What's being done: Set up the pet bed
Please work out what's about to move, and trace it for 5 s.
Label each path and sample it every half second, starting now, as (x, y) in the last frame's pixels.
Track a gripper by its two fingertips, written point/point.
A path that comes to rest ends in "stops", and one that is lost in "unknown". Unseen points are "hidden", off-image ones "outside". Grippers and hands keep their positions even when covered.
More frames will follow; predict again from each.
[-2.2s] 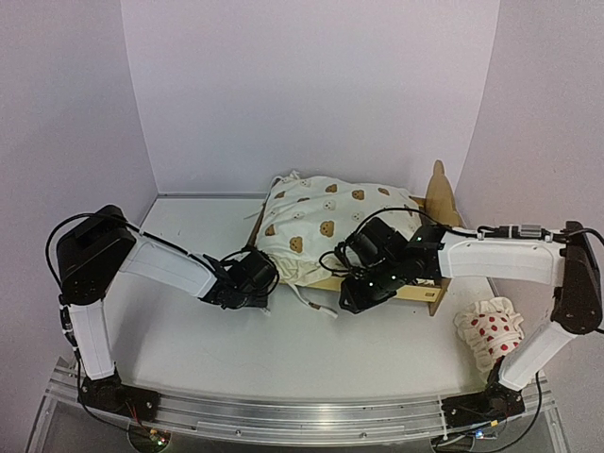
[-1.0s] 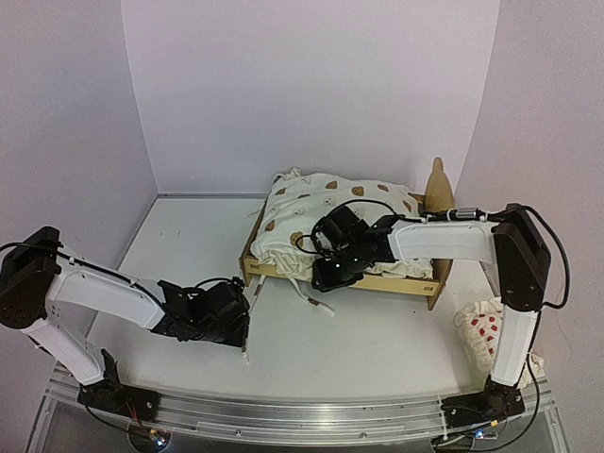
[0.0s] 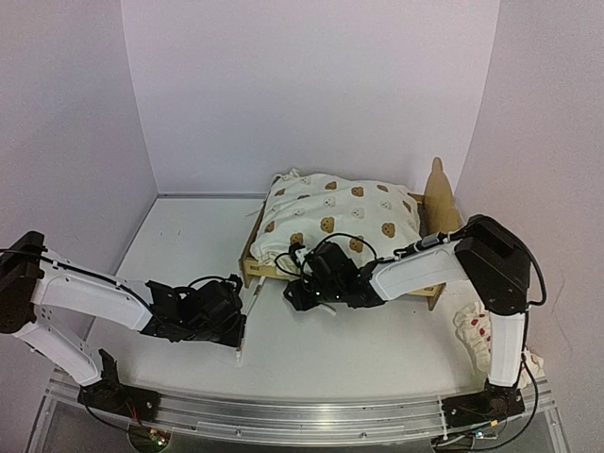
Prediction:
robot's left gripper: (241, 329)/(241, 329) (241, 327)/(241, 327) (239, 323)/(239, 323) (229, 323)/(229, 323) (243, 325)/(243, 325) (250, 321)/(250, 321) (243, 323)/(243, 323) (263, 334)/(263, 334) (256, 334)/(275, 338) (233, 340)/(251, 346) (234, 353)/(247, 359)
robot's right gripper: (287, 293)/(302, 287) (290, 292)/(290, 292) (263, 318)/(263, 318) (229, 324)/(237, 320) (258, 323)/(271, 315) (266, 349)/(267, 348) (250, 353)/(252, 351) (290, 318)/(294, 315) (292, 301)/(298, 298) (284, 299)/(289, 296) (282, 298)/(288, 295)

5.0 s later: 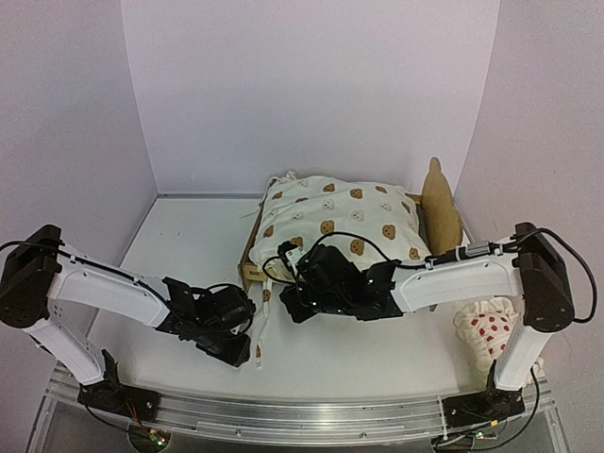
robot's left gripper: (234, 353)/(247, 359) (241, 350)/(241, 350) (232, 343)/(232, 343) (235, 343)/(235, 343) (236, 343)/(236, 343) (237, 340)/(237, 340) (246, 320)/(246, 320) (260, 285)/(260, 285) (271, 289)/(271, 289) (275, 290)/(275, 290) (275, 283)/(275, 283)
robot's right gripper: (282, 298)/(288, 295) (279, 301)/(287, 298) (262, 301)/(277, 296) (270, 288)/(284, 286) (263, 278)/(270, 278) (268, 280)/(268, 280) (279, 285)/(279, 285) (279, 286)/(279, 286) stops

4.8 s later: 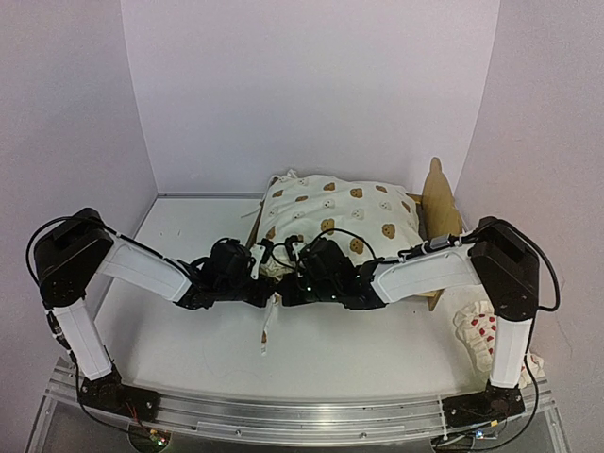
robot's left gripper: (276, 287)/(276, 287) (276, 281)/(276, 281) (281, 288)/(281, 288) (284, 290)/(284, 290) (285, 290)/(285, 290) (285, 290)/(285, 290) (286, 290)/(286, 290) (286, 291)/(286, 291) (285, 290)/(285, 290) (261, 287)/(276, 286) (219, 287)/(247, 287)
robot's right gripper: (278, 289)/(278, 289) (275, 288)/(275, 288) (277, 285)/(280, 285) (291, 300)/(303, 300) (302, 291)/(309, 291) (285, 298)/(292, 298) (283, 302)/(290, 303) stops

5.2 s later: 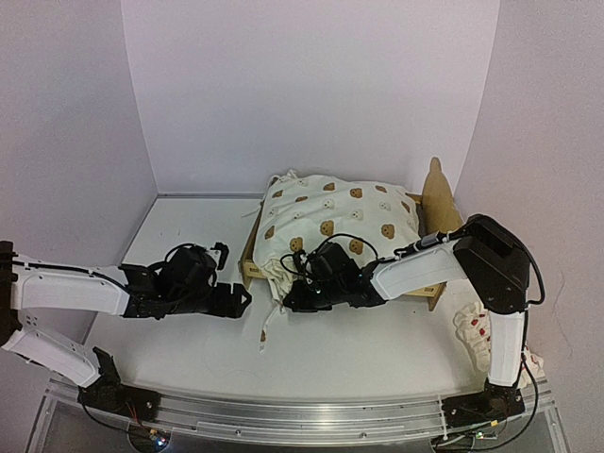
wooden pet bed frame: (352, 243) (352, 243) (352, 243) (352, 243) (352, 243) (353, 243) (353, 243) (354, 243) (354, 243) (353, 243) (339, 245)
cream bear-print cushion with ties: (337, 228) (337, 228) (337, 229) (337, 229) (337, 230) (337, 231) (338, 232) (338, 232) (338, 232) (337, 232) (323, 233)
robot's left gripper: (220, 296)/(250, 299) (256, 321)/(275, 329) (271, 327)/(271, 327) (251, 313)/(251, 313) (226, 269)/(226, 269) (209, 262)/(209, 262) (215, 268)/(215, 268) (194, 249)/(215, 248) (230, 246)/(250, 248) (238, 254)/(252, 256) (238, 256)/(242, 257)
robot's right gripper: (286, 303)/(286, 303) (290, 305)/(290, 305) (293, 305)/(293, 305) (313, 311)/(313, 311) (318, 316)/(318, 316) (355, 308)/(355, 308) (374, 297)/(374, 297) (374, 275)/(398, 273) (417, 226)/(452, 220) (451, 234)/(478, 230) (444, 244)/(448, 244)

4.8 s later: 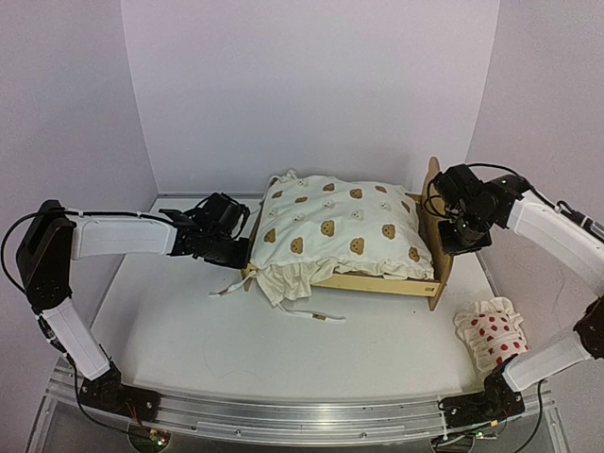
wooden pet bed frame: (351, 243) (322, 246) (300, 250) stops
cream bear-print cushion with ties: (335, 231) (306, 237) (283, 246) stops
robot's left gripper: (243, 258)/(248, 259) (212, 266)/(216, 266) (177, 268)/(194, 269) (245, 208)/(270, 216) (368, 257)/(383, 277) (372, 266)/(381, 283) (355, 278)/(365, 296) (355, 275)/(364, 291) (354, 257)/(363, 270) (356, 252)/(373, 277) (351, 257)/(365, 277)
robot's right gripper: (450, 246)/(458, 245) (423, 249)/(426, 249) (397, 254)/(407, 252) (411, 248)/(442, 241) (440, 256)/(469, 250) (440, 267)/(468, 260) (437, 269)/(465, 262) (434, 271)/(461, 264) (431, 274)/(458, 266) stops

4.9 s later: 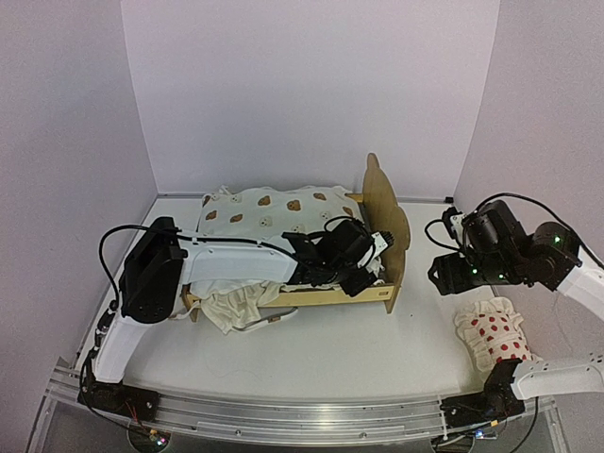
cream bear-print cushion with ties: (281, 245) (280, 245) (274, 242) (265, 239) (256, 235) (254, 235) (254, 234) (253, 234) (252, 238) stops
robot's left gripper: (350, 255)/(367, 279) (350, 262)/(350, 262) (351, 233)/(351, 233) (325, 201)/(325, 201) (305, 186)/(305, 186) (300, 183)/(300, 183) (300, 183)/(300, 183) (300, 183)/(300, 183) (303, 191)/(303, 191) (304, 197)/(304, 197) (303, 199)/(303, 199)
robot's right gripper: (430, 275)/(457, 267) (428, 276)/(455, 268) (410, 239)/(434, 233) (358, 248)/(371, 244) (325, 251)/(334, 246) (309, 245)/(319, 239) (304, 246)/(304, 246) (312, 224)/(312, 224) (322, 254)/(322, 254) (330, 284)/(345, 277) (330, 262)/(342, 254)

